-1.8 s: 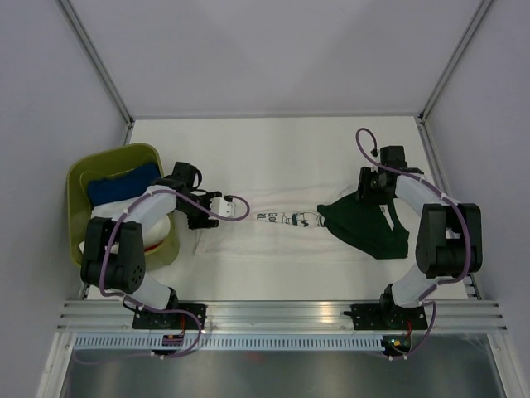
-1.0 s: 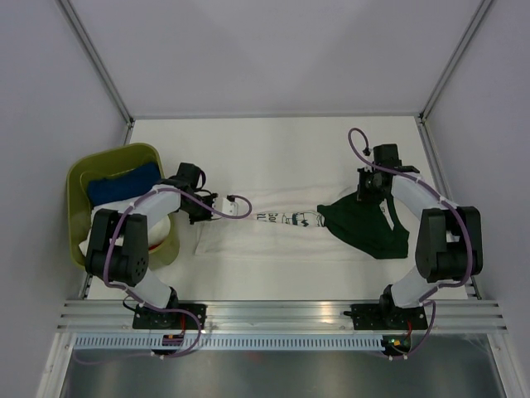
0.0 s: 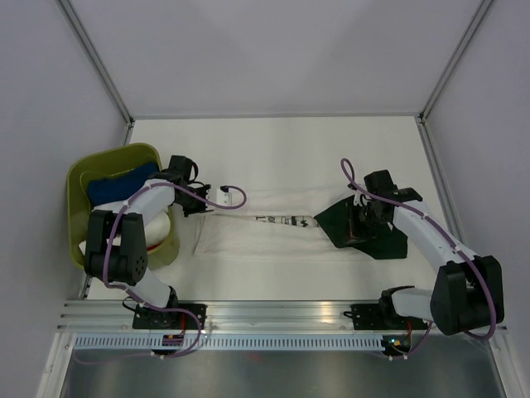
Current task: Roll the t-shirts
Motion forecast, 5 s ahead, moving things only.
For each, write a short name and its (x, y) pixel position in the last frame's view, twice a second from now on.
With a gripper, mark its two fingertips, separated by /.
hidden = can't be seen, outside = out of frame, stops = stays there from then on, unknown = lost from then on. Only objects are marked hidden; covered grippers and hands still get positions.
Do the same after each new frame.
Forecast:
robot's left gripper: (205, 211)/(205, 211) (205, 215)/(205, 215) (206, 206)/(205, 223) (228, 202)/(227, 222) (310, 239)/(300, 256) (324, 266)/(315, 277) (329, 263)/(322, 271) (326, 267)/(326, 267) (331, 271)/(331, 271) (336, 261)/(336, 261) (333, 236)/(333, 236)
robot's right gripper: (342, 242)/(342, 242) (335, 244)/(335, 244) (327, 240)/(327, 240) (320, 222)/(335, 224) (375, 249)/(387, 259) (379, 257)/(385, 262) (377, 257)/(381, 261) (377, 260)/(377, 260) (380, 261)/(380, 261) (382, 259)/(382, 259) (376, 242)/(376, 242)

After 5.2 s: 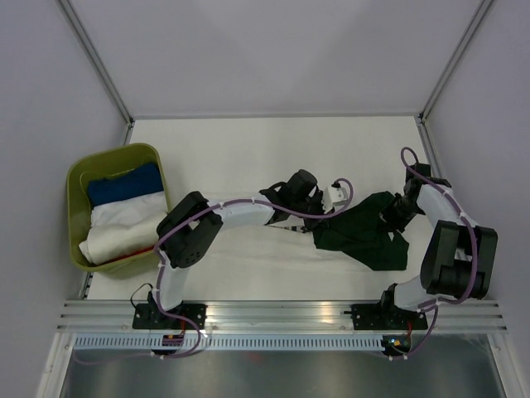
robot's left gripper: (331, 227)/(331, 227) (326, 219)/(326, 219) (319, 209)/(324, 216) (325, 228)/(324, 244) (325, 233)/(321, 249) (326, 238)/(322, 248) (322, 240)/(322, 240) (331, 228)/(331, 228) (327, 227)/(327, 227) (323, 238)/(323, 238) (319, 243)/(315, 254)
robot's right gripper: (376, 231)/(376, 231) (378, 219)/(384, 224) (378, 233)/(385, 239) (373, 241)/(381, 248) (375, 243)/(380, 247) (376, 241)/(379, 243) (380, 240)/(380, 240) (389, 223)/(389, 223) (388, 234)/(388, 234) (383, 256)/(383, 256) (381, 258)/(388, 265)

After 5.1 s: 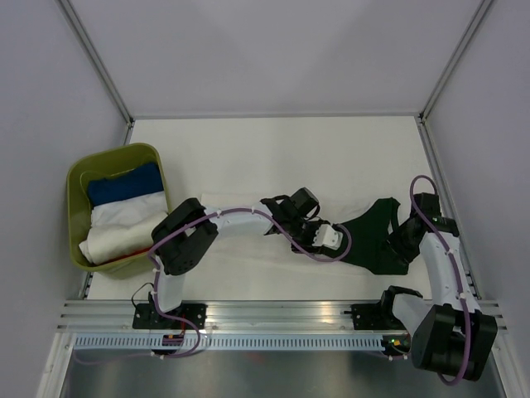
white and green t-shirt: (303, 233) (303, 233) (303, 231) (304, 222) (307, 220) (305, 213) (302, 202) (300, 197) (298, 197) (291, 197) (287, 199)
robot's left gripper: (319, 242)/(315, 255) (276, 190)/(279, 197) (225, 207)/(229, 215) (222, 208)/(227, 216) (226, 183)/(233, 192) (210, 209)/(217, 217) (227, 240)/(229, 256) (227, 225)/(232, 242) (221, 235)/(223, 251) (238, 254)/(234, 274) (237, 243)/(237, 266)
robot's right gripper: (384, 249)/(392, 258) (392, 201)/(398, 207) (391, 209)/(391, 209) (388, 190)/(389, 190) (400, 180)/(406, 185) (387, 230)/(387, 230) (362, 156)/(362, 157) (374, 155)/(380, 161) (364, 148)/(364, 149) (320, 130)/(324, 136) (356, 140)/(370, 150)

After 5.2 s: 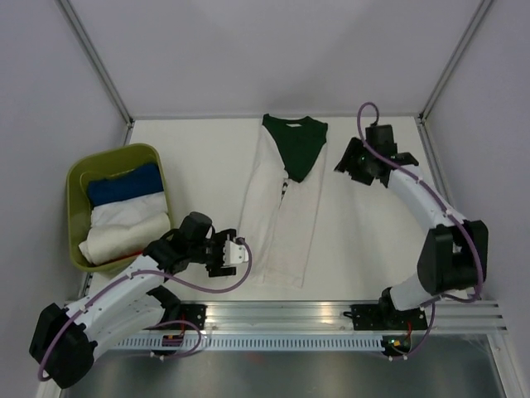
robot's left gripper: (236, 245)/(236, 268) (235, 251)/(235, 272) (234, 253)/(234, 275) (246, 266)/(240, 287) (255, 284)/(244, 300) (258, 283)/(250, 294) (256, 284)/(256, 284) (257, 264)/(257, 264) (256, 253)/(256, 253) (257, 236)/(258, 243) (257, 235)/(259, 247)
robot's right gripper: (337, 169)/(352, 177) (301, 265)/(316, 267) (300, 270)/(300, 270) (311, 247)/(328, 248) (322, 253)/(330, 235) (330, 292)/(321, 274) (319, 281)/(319, 281) (318, 272)/(318, 272) (320, 254)/(320, 254) (323, 241)/(327, 234) (322, 231)/(329, 230)

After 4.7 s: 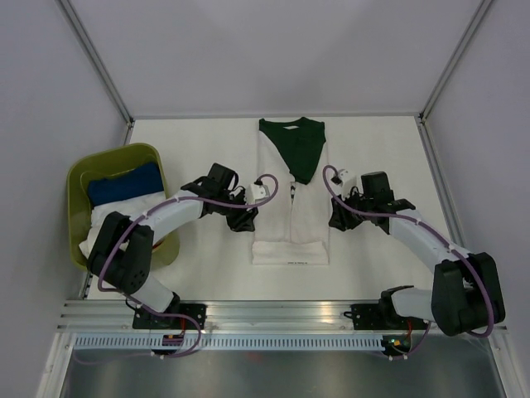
robot's left gripper: (253, 222)/(255, 231) (256, 240)/(258, 252) (259, 243)/(259, 244) (259, 227)/(258, 245) (262, 254)/(257, 268) (260, 257)/(260, 257) (260, 252)/(260, 252) (258, 252)/(258, 252) (253, 247)/(253, 247) (250, 241)/(250, 241) (248, 237)/(248, 237)
robot's right gripper: (328, 224)/(334, 221) (317, 243)/(326, 243) (321, 247)/(321, 247) (323, 246)/(323, 246) (322, 245)/(325, 245) (322, 221)/(332, 213) (326, 273)/(325, 259) (321, 260)/(321, 260) (320, 254)/(320, 254) (318, 240)/(321, 234) (312, 240)/(325, 236)

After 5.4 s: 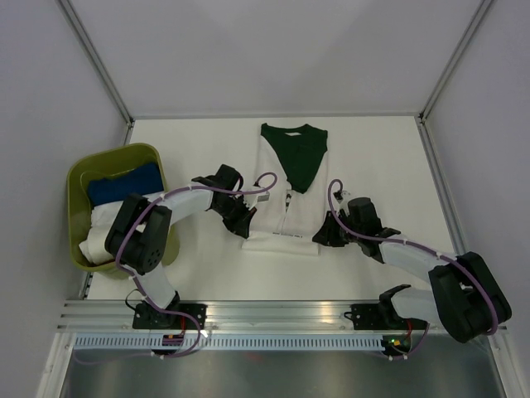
white and green t-shirt: (288, 191) (288, 191) (288, 191) (288, 191) (287, 192) (286, 196) (285, 201) (284, 198) stops
robot's left gripper: (247, 236)/(248, 236) (243, 216)/(247, 227) (250, 240)/(248, 257) (252, 242)/(252, 242) (254, 245)/(254, 245) (249, 250)/(249, 250) (247, 245)/(247, 248) (249, 239)/(249, 239) (249, 235)/(249, 235) (248, 235)/(248, 235) (242, 215)/(245, 222)
robot's right gripper: (313, 239)/(316, 239) (313, 238)/(313, 238) (313, 236)/(313, 236) (313, 227)/(321, 226) (306, 260)/(310, 242) (308, 258)/(308, 258) (309, 250)/(309, 250) (310, 244)/(313, 241) (316, 214)/(319, 212) (302, 233)/(302, 233) (304, 234)/(304, 234)

